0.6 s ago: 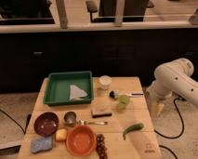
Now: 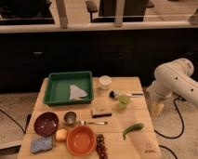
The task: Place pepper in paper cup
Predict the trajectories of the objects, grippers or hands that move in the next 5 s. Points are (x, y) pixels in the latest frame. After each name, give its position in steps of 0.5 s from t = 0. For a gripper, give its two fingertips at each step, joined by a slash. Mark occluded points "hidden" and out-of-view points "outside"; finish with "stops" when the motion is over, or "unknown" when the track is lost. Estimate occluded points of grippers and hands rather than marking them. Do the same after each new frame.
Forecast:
robot's right gripper: (154, 116)/(149, 93) (154, 116)/(149, 93) (154, 116)/(149, 94) (154, 122)/(146, 99) (152, 128)/(143, 105) (151, 131)/(140, 108) (149, 134)/(138, 111) (148, 137)/(137, 114) (147, 139)/(136, 117) (145, 140)/(134, 118) (144, 141)/(132, 120)

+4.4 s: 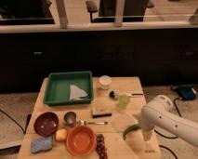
robot's right gripper: (146, 140)/(135, 118) (144, 141)/(133, 120) (144, 142)/(132, 121) (144, 142)/(131, 121) (144, 143)/(132, 123) (145, 143)/(132, 124) (145, 144)/(132, 125) (146, 145)/(132, 125) (146, 146)/(132, 126) (147, 146)/(132, 127) (147, 147)/(133, 128)

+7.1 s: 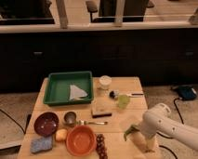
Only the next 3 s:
green pepper: (134, 131) (134, 131) (134, 131) (136, 132) (138, 133) (140, 134) (141, 135)
robot's right gripper: (149, 148)/(134, 129) (149, 148)/(134, 129) (147, 145)/(135, 131) (142, 138)/(140, 136) (143, 136)/(142, 135) (144, 136)/(143, 134) (143, 129)/(142, 128)

